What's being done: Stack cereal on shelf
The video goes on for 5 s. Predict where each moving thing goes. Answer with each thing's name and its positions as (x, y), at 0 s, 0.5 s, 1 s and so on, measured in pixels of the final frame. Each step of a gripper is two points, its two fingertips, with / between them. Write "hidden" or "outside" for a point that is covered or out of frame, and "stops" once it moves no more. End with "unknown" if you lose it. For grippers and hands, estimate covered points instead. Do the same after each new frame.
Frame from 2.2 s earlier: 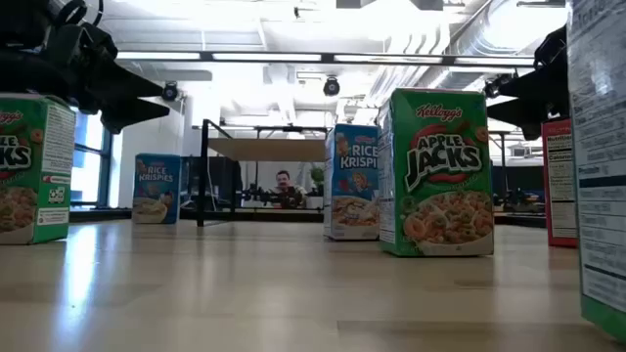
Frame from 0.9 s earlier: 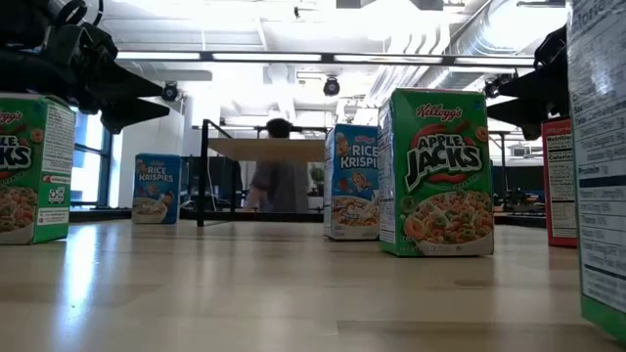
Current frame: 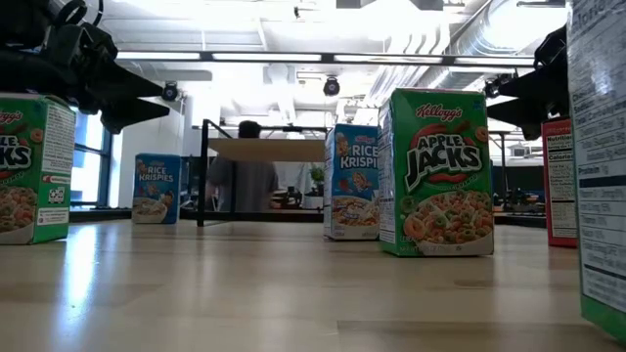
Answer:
robot's left gripper: (170, 113)/(164, 95) (170, 113)/(164, 96) (171, 112)/(165, 94) (172, 98)/(169, 77) (169, 56)/(173, 39) (163, 82)/(169, 79) (157, 107)/(156, 105) (154, 131)/(154, 129) (161, 151)/(158, 148) (162, 162)/(160, 160) (160, 165)/(160, 161)

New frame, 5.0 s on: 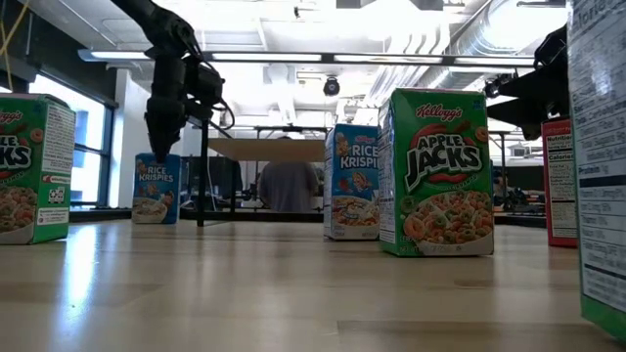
blue Rice Krispies box: (156, 189) (156, 189) (155, 188) (149, 170) (155, 128) (184, 102) (219, 82) (242, 92) (249, 107) (249, 111) (250, 114)
robot's left gripper: (160, 165)/(160, 161) (159, 165)/(159, 161) (158, 164)/(158, 162) (152, 147)/(152, 145) (152, 103)/(152, 100) (183, 66)/(183, 65) (216, 58)/(216, 57) (241, 74)/(241, 74) (245, 88)/(245, 88) (244, 94)/(244, 93) (245, 94)/(245, 93)

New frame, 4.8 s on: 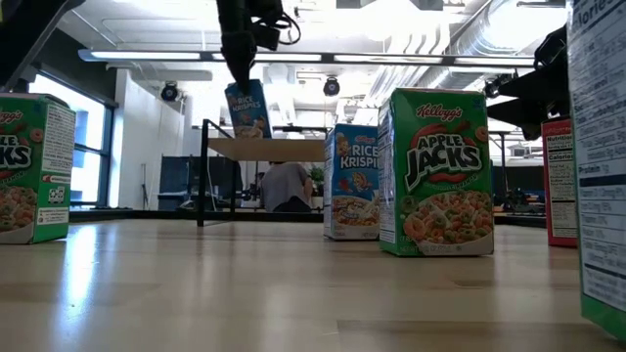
robot's left gripper: (245, 94)/(245, 93) (248, 99)/(248, 97) (249, 100)/(248, 98) (251, 100)/(250, 98) (251, 100)/(251, 98) (255, 83)/(257, 82) (252, 52)/(255, 49) outside outside outside outside

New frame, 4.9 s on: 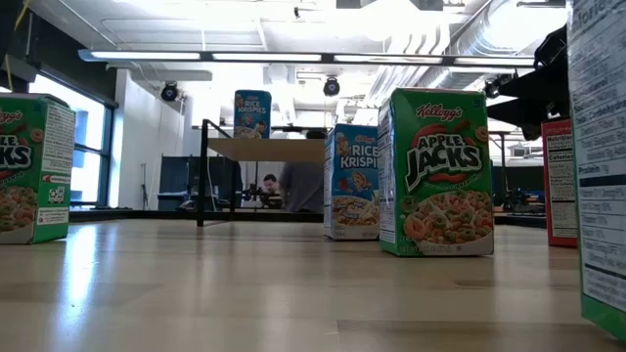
robot's right gripper: (496, 93)/(482, 113) (492, 51)/(478, 80) outside outside outside outside outside/(410, 6) (423, 7)/(406, 44) (430, 21)/(411, 56) (435, 69)/(415, 94) (445, 97)/(422, 120)

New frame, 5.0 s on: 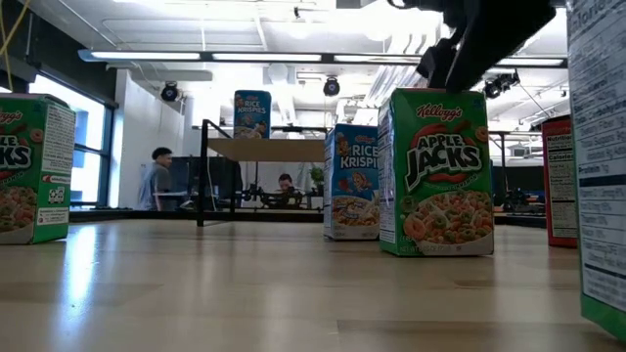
green Apple Jacks box: (436, 173) (434, 165) (407, 114) (362, 49) (346, 47) (347, 62) (346, 67) (339, 81) (332, 95) (329, 108) (329, 115)
robot's left gripper: outside outside outside (195, 4)/outside (218, 9)/outside (226, 26)/(238, 18) (229, 57)/(243, 54) (230, 64)/(244, 62) stops
robot's right gripper: (445, 97)/(422, 120) (446, 127)/(430, 142) (410, 67)/(402, 86) (369, 5)/(368, 23) (350, 23)/(352, 30) (357, 50)/(360, 50) (353, 55)/(356, 53) (341, 78)/(342, 76) (334, 84)/(335, 83) (337, 98)/(337, 98) (335, 102)/(336, 102)

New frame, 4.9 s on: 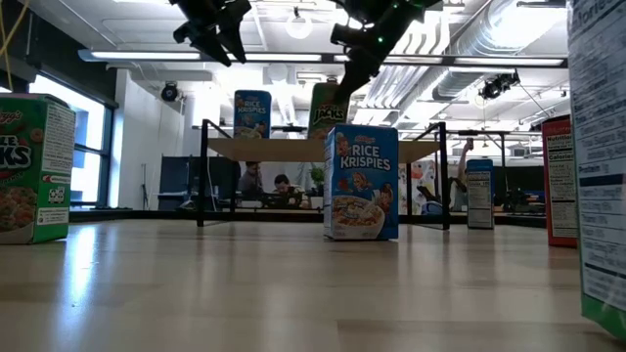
robot's right gripper: (335, 101)/(335, 101) (337, 103)/(337, 103) (333, 101)/(333, 101) (333, 105)/(333, 104) (333, 108)/(332, 105) (332, 107)/(331, 105) (334, 108)/(334, 104) (339, 108)/(339, 104) (340, 107)/(340, 102) (351, 92)/(353, 87) (367, 92)/(370, 91)

